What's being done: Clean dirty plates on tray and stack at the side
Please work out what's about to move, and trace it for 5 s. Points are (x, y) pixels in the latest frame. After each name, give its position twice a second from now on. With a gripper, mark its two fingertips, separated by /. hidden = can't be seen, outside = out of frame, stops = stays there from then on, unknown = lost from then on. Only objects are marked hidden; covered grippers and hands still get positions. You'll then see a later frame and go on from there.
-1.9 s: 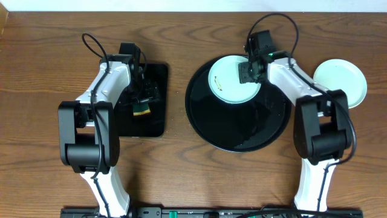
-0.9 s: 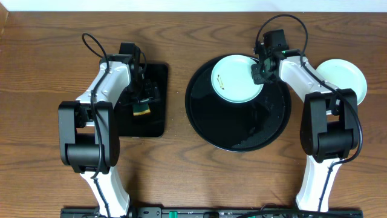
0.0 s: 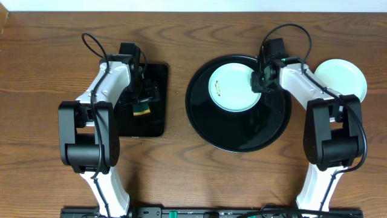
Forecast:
green and yellow sponge: (141, 102) (142, 104) (141, 104) (140, 100) (139, 100) (151, 97) (199, 68) (221, 71) (217, 81) (214, 88) (220, 93)
robot's left gripper: (133, 106)/(156, 101) (137, 109)/(148, 106) (134, 103)/(149, 99) (139, 94)/(140, 94) (137, 95)/(138, 94) (149, 91)/(150, 91) (196, 66)/(197, 66) (220, 64)/(221, 64) (216, 76)/(217, 76) (213, 84)/(214, 84) (225, 97)/(226, 97)
robot's right gripper: (255, 86)/(263, 86) (256, 85)/(258, 85) (253, 83)/(254, 83) (251, 85)/(254, 85) (248, 85)/(255, 85) (253, 85)/(253, 85) stops

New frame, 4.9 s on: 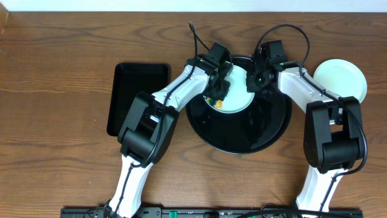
pale green plate: (229, 88) (228, 88) (227, 88) (227, 89) (238, 75) (241, 65) (254, 64) (280, 69) (322, 78) (340, 83) (340, 83)
green and yellow sponge: (217, 97) (233, 76) (158, 92) (143, 101) stops
robot's left gripper: (220, 95)/(221, 95) (233, 73)/(234, 73) (145, 82)/(146, 82) (131, 101)/(153, 98) stops
robot's right gripper: (251, 85)/(251, 85) (251, 85)/(251, 85) (246, 87)/(253, 86) (244, 86)/(253, 86) (260, 70)/(260, 70) (268, 62)/(268, 62) (258, 63)/(258, 63) (362, 60)/(362, 60) (367, 82)/(374, 87) (299, 68)/(319, 74) (266, 72)/(289, 76)

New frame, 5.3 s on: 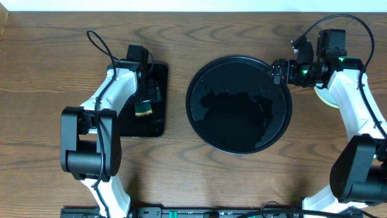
robot's left gripper: (130, 101)/(153, 98) (130, 101)/(153, 98) (130, 101)/(153, 98) (130, 101)/(153, 98) (130, 101)/(153, 98) (132, 99)/(156, 97) (83, 79)/(120, 74) (63, 169)/(98, 161) (92, 115)/(118, 116) (117, 124)/(139, 120) (118, 125)/(142, 123)
robot's right gripper: (266, 72)/(290, 76) (270, 78)/(308, 58) (284, 120)/(327, 106) (277, 125)/(311, 118) (275, 128)/(308, 120) stops

